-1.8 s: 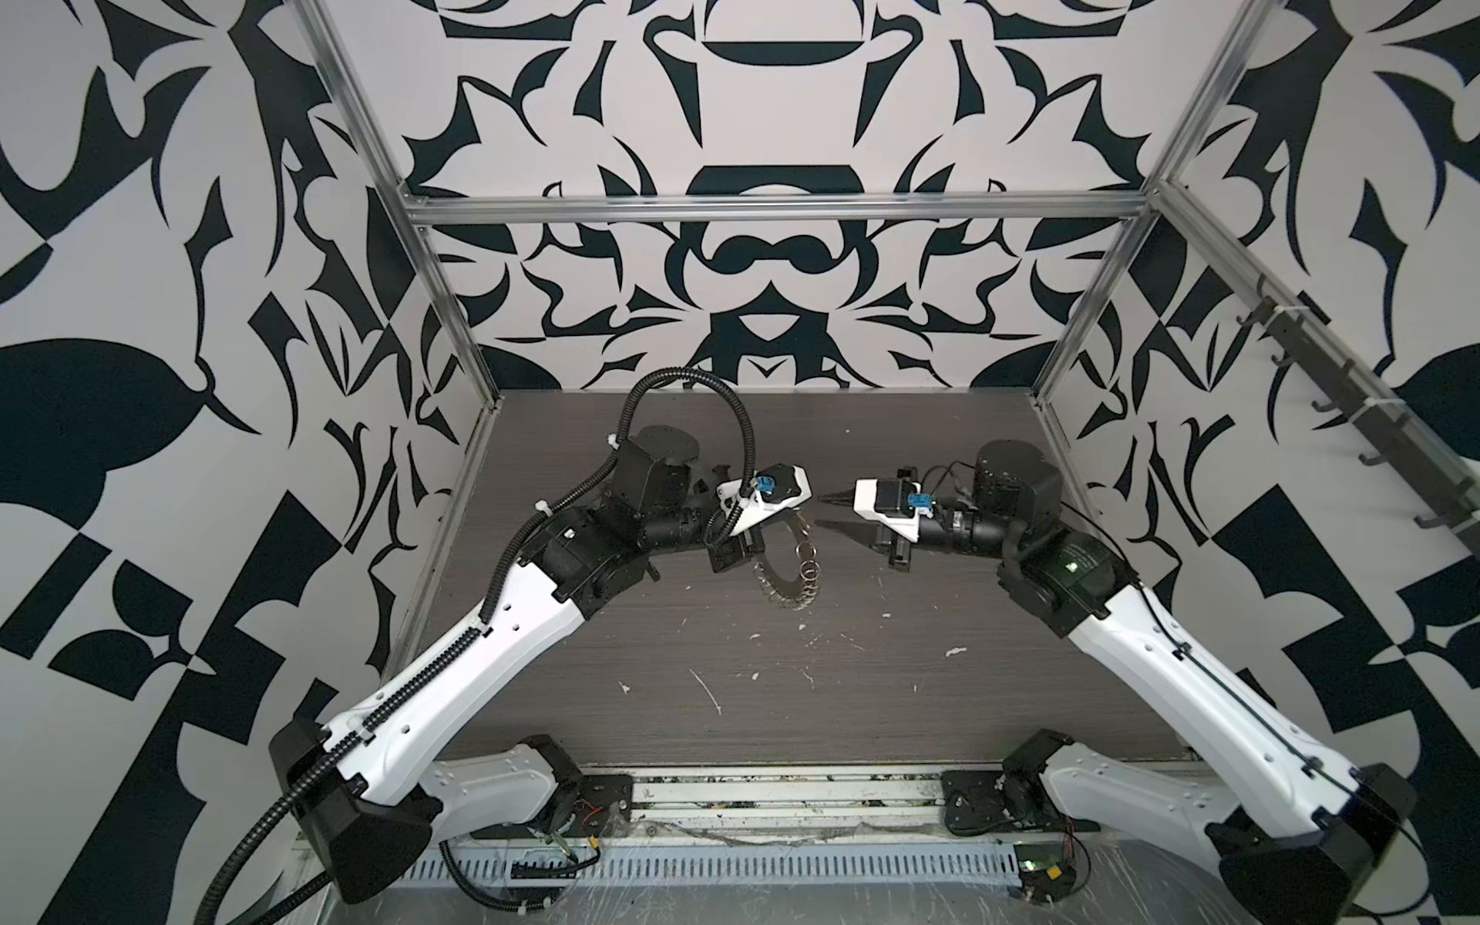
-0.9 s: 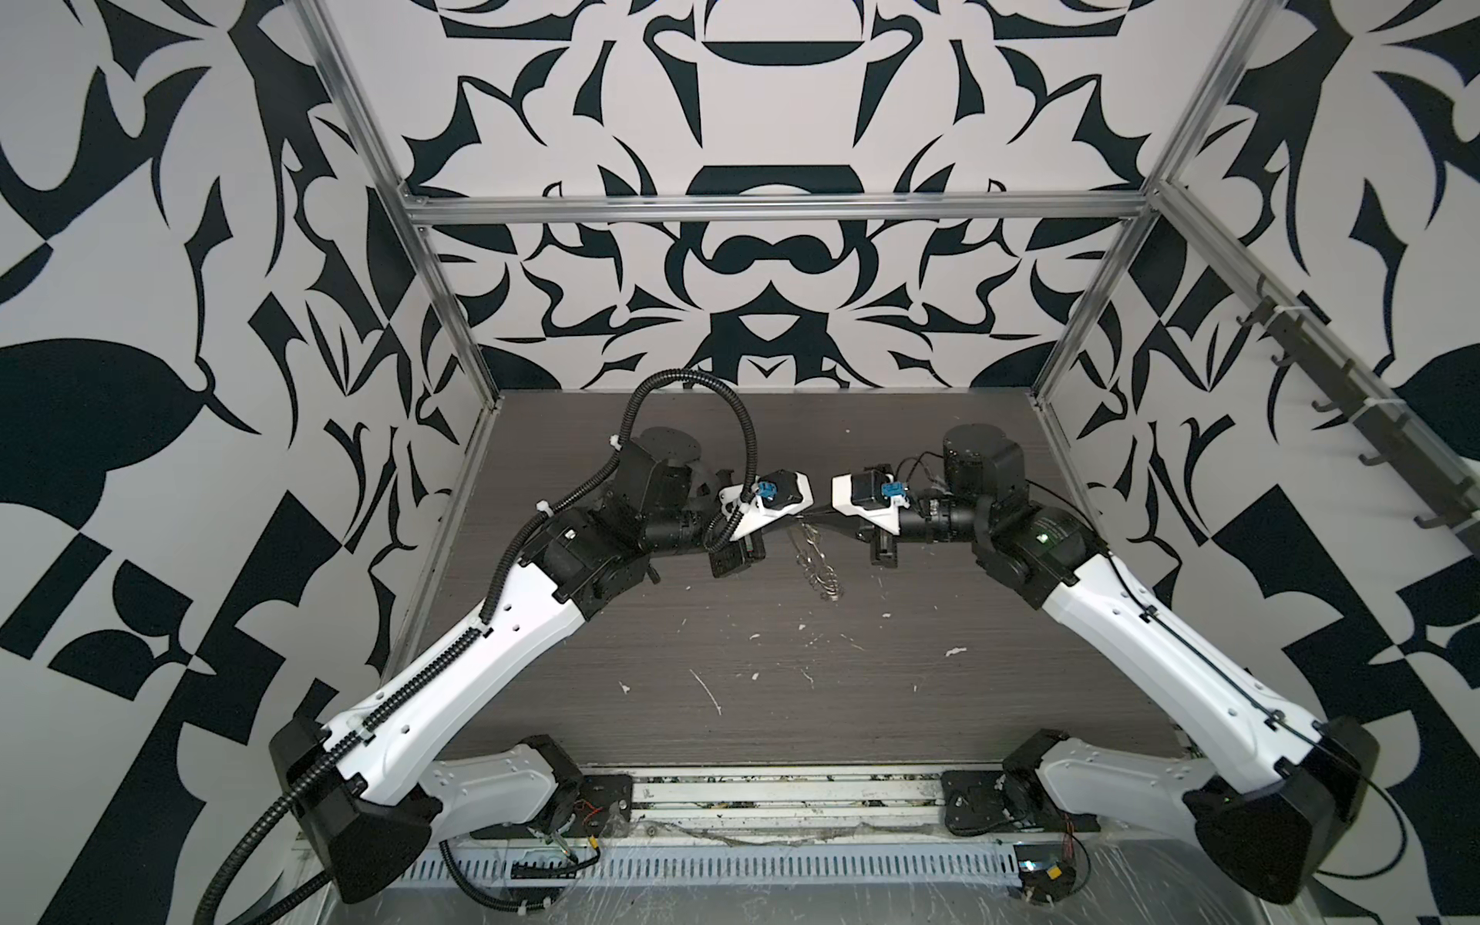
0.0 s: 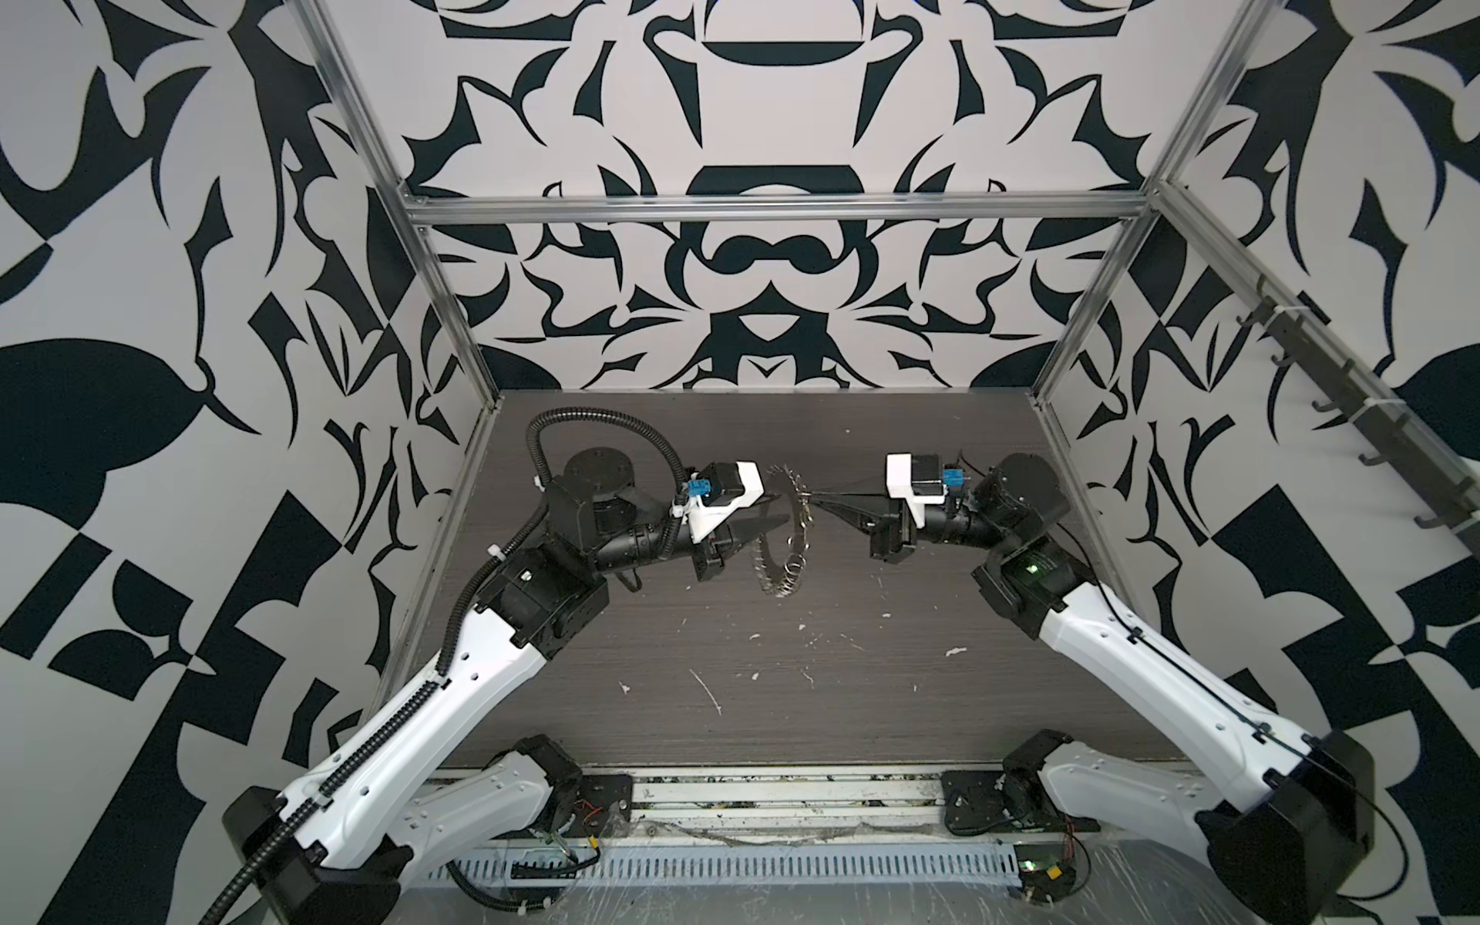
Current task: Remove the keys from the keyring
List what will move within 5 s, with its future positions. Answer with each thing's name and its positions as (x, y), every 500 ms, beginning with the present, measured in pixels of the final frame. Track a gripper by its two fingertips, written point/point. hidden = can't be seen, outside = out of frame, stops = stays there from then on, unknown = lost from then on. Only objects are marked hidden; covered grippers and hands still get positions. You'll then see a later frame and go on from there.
yellow-headed key: (805, 506) (797, 512) (793, 516) (790, 518) (775, 518) hidden (779, 525) (782, 523) stops
robot's right gripper: (810, 496)/(810, 496) (808, 492)/(808, 492) (802, 501)/(802, 501) (799, 518)/(800, 499) (803, 523)/(802, 505) (792, 526)/(791, 510) (788, 524)/(787, 516) (789, 522)/(789, 522) (801, 494)/(801, 494) (795, 495)/(795, 495) (788, 507)/(787, 496)

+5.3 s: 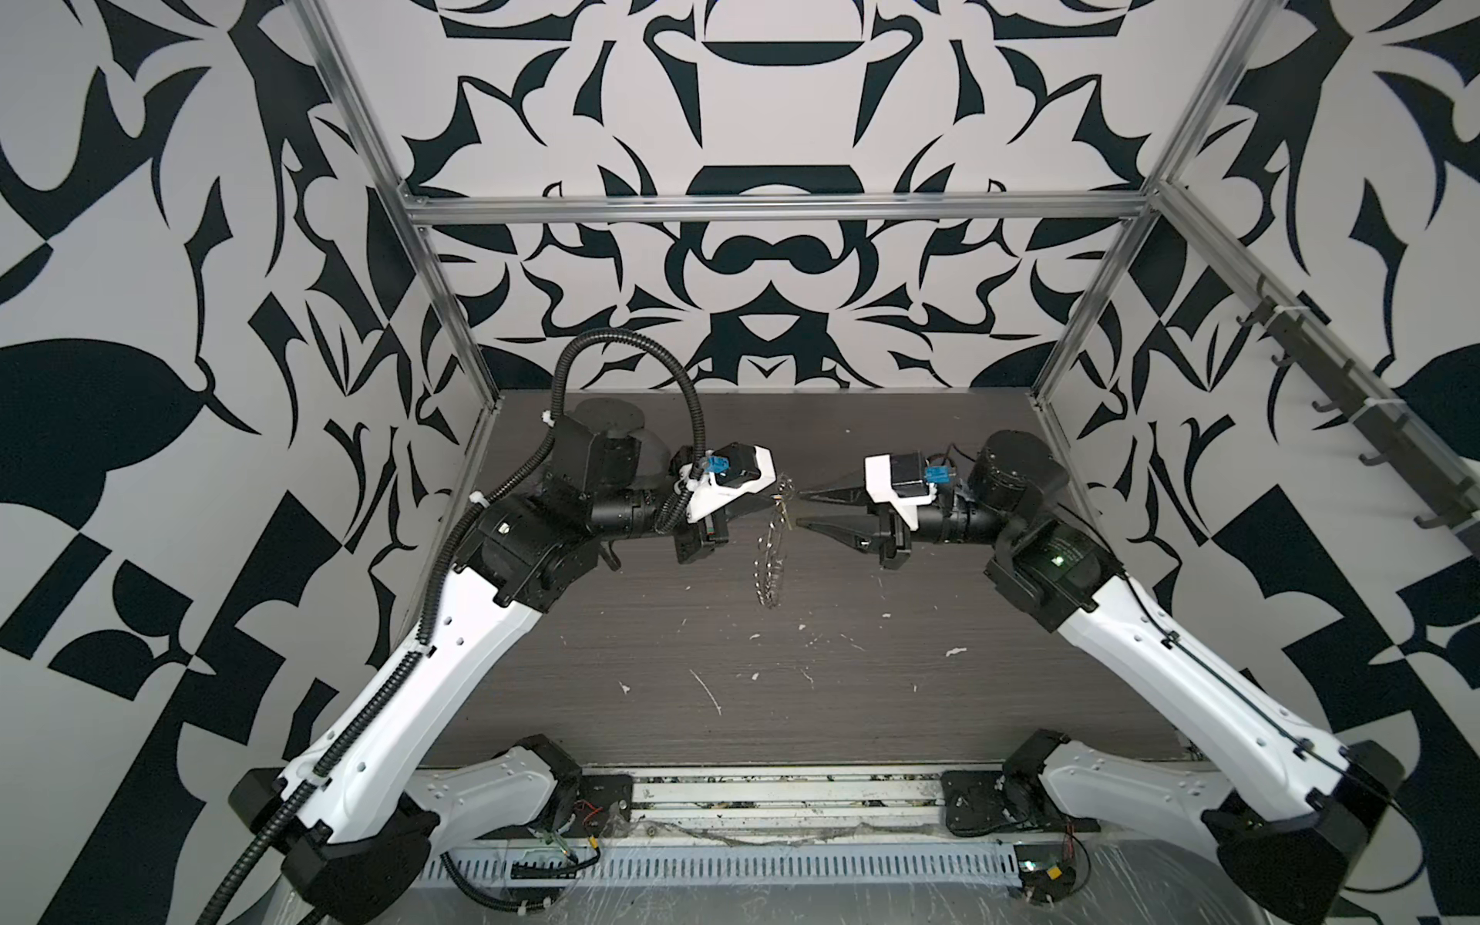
large metal keyring with small rings: (772, 541) (761, 550) (764, 546) (771, 550) (777, 537) (779, 526) (784, 515) (778, 507) (769, 509) (757, 513) (752, 518)
robot's right gripper: (798, 518)/(798, 495) (783, 526)/(783, 507) (777, 520)/(777, 520) (772, 520)/(772, 520) (785, 501)/(785, 501) (790, 476)/(790, 476) (786, 478)/(786, 478) (781, 493)/(781, 472) (790, 490)/(792, 461) (776, 490)/(778, 472) (764, 494)/(765, 490)

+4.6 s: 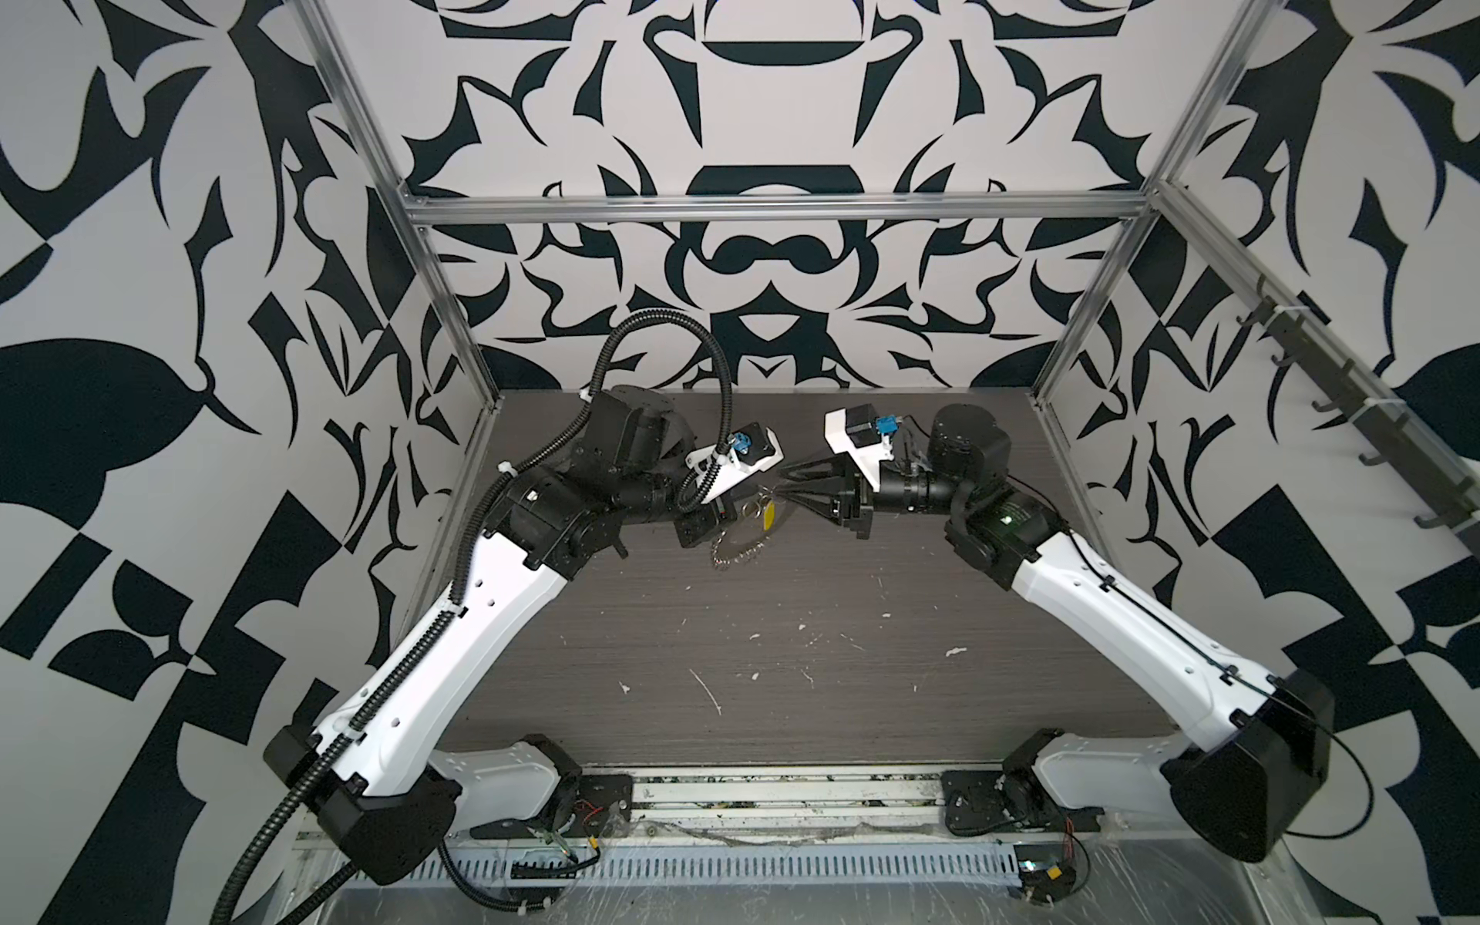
large metal keyring with small rings: (745, 513) (754, 519) (772, 536) (765, 530) (768, 530) (767, 530) (767, 530) (770, 530) (763, 532) (758, 536) (777, 553)
robot's left gripper: (756, 489)/(756, 489) (756, 489)/(756, 489) (740, 480)/(751, 508) (756, 485)/(762, 509) (763, 483)/(767, 501) (766, 486)/(768, 497) (766, 492)/(766, 492) (764, 491)/(764, 491) (764, 490)/(764, 490) (758, 503)/(758, 503) (774, 523)/(774, 523)
robot's right gripper: (776, 490)/(777, 473) (764, 492)/(764, 491) (771, 500)/(771, 500) (774, 494)/(774, 494) (777, 492)/(777, 492) (775, 495)/(775, 495) (774, 502)/(773, 480) (804, 503)/(809, 474) (768, 529)/(771, 501) (772, 512)/(772, 511) (784, 524)/(784, 523)

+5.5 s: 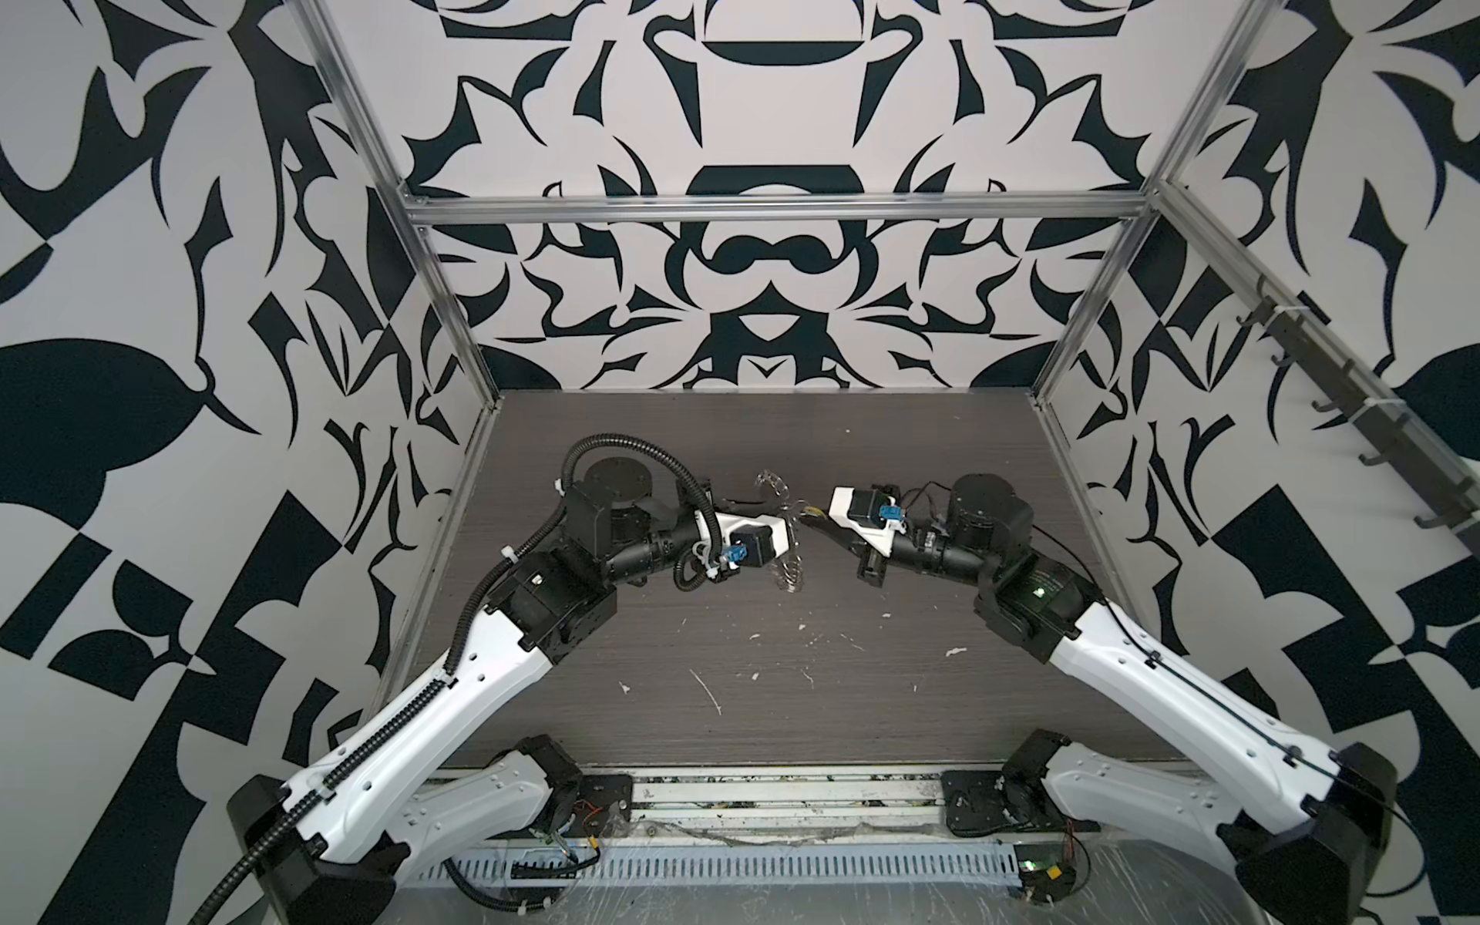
robot's right gripper: (804, 515)/(804, 514) (805, 521)/(811, 501) (799, 508)/(802, 495) (784, 507)/(786, 497) (781, 503)/(781, 503) (781, 497)/(781, 497) (781, 502)/(781, 502) (798, 507)/(801, 482) (790, 527)/(795, 495) (776, 521)/(781, 495) (793, 506)/(793, 505)

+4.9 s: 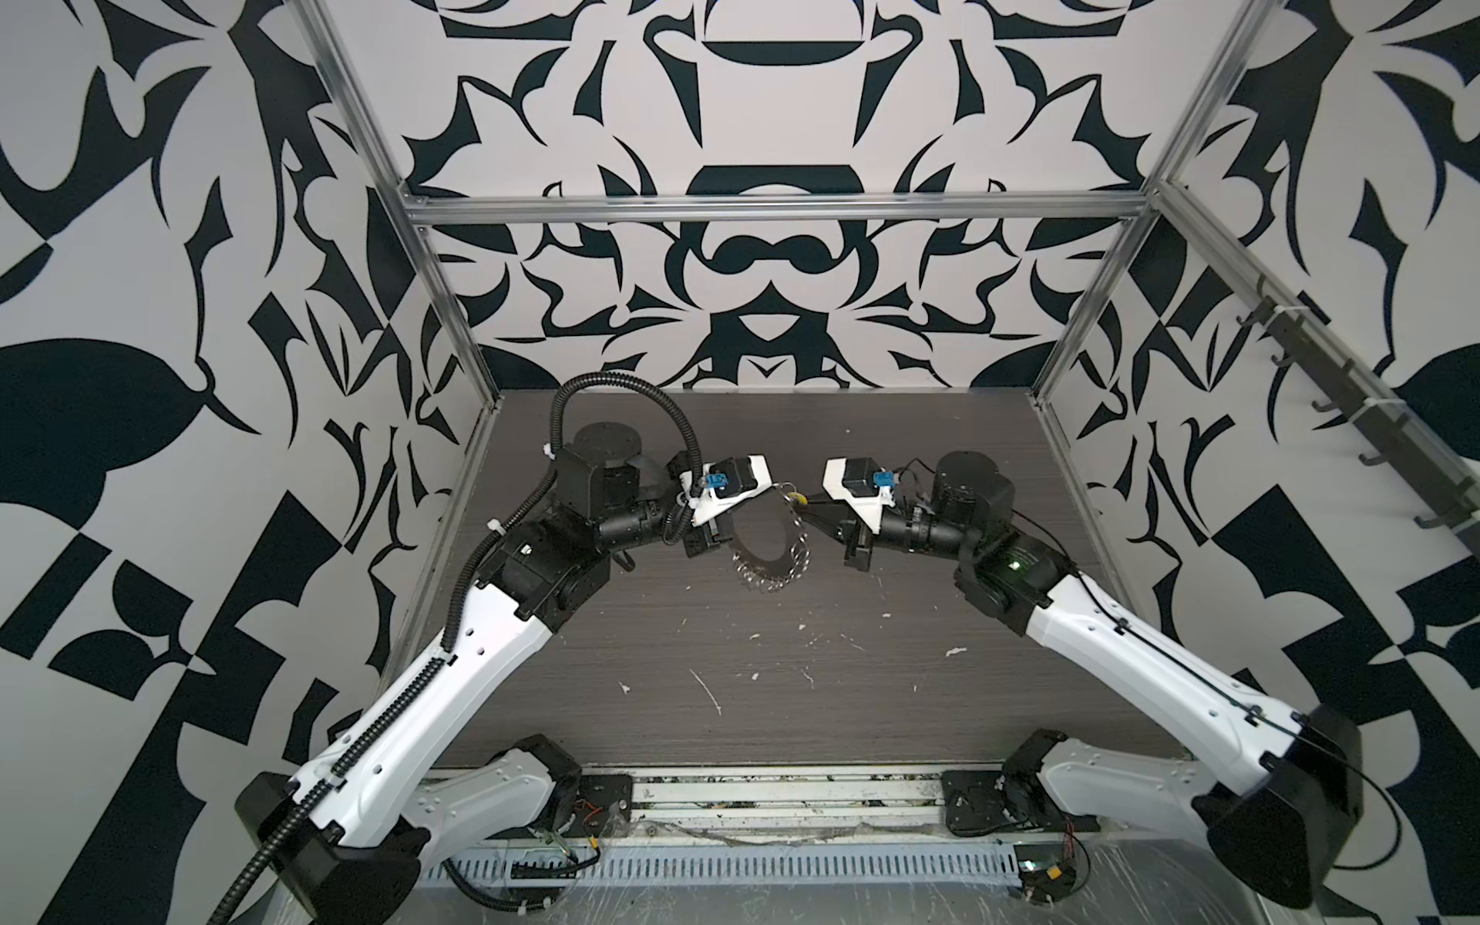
large metal keyring with small rings: (768, 534) (781, 518) (798, 521) (812, 518) (817, 495) (821, 472) (831, 438) (852, 387) (857, 374) (858, 370) (848, 386)
yellow-headed key: (795, 499) (807, 497) (808, 497) (810, 493) (814, 471) (818, 450) (828, 416) (847, 362) (846, 346) stops
robot's left gripper: (769, 485)/(769, 485) (774, 485)/(774, 485) (797, 475)/(797, 475) (793, 483)/(793, 483) (797, 477)/(797, 477) (803, 464)/(803, 464) (834, 378)/(834, 378) (853, 334)/(853, 334) stops
robot's right gripper: (786, 507)/(787, 506) (808, 501)/(808, 500) (816, 496)/(816, 495) (811, 497)/(811, 497) (811, 486)/(811, 486) (813, 472)/(813, 471) (842, 388)/(842, 388) (857, 345)/(857, 344) (856, 345)/(856, 344) (834, 377)/(840, 361) (855, 420)/(862, 400)

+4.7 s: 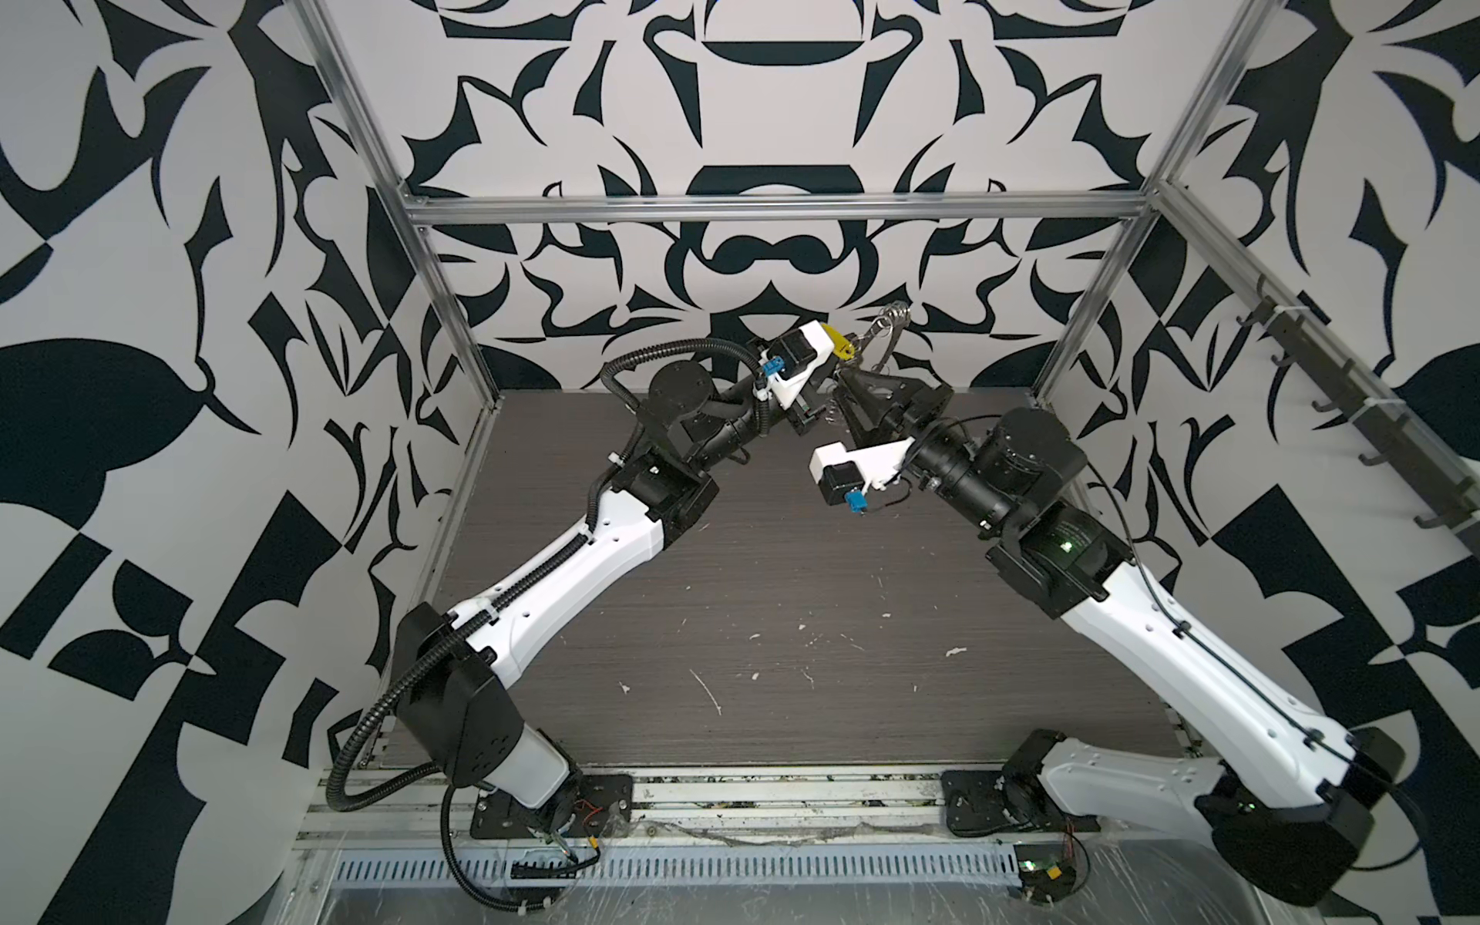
large metal keyring with small rings: (860, 368) (842, 395) (851, 409) (831, 422) (826, 438) (817, 444) (814, 448) (811, 449) (808, 450) (813, 456) (806, 463)
yellow-headed key: (839, 342) (846, 349) (830, 361) (806, 378) (790, 399) (791, 402) (791, 405) (789, 405) (789, 407) (789, 411) (796, 440)
robot's left gripper: (856, 339)/(856, 339) (857, 342)/(857, 342) (849, 359)/(849, 359) (829, 377)/(829, 377) (813, 397)/(813, 397) (814, 402)/(814, 402) (815, 404)/(815, 404) (815, 404)/(815, 404) (815, 408)/(815, 408) (814, 409)/(815, 411) (760, 419)/(781, 450)
robot's right gripper: (835, 390)/(841, 372) (869, 421)/(879, 399) (887, 395)/(900, 366) (861, 393)/(869, 362) (840, 408)/(844, 383) (834, 408)/(837, 389) (820, 411)/(821, 397) (819, 411)/(820, 397) (817, 413)/(818, 402) (818, 409)/(818, 409) (812, 420)/(812, 420)

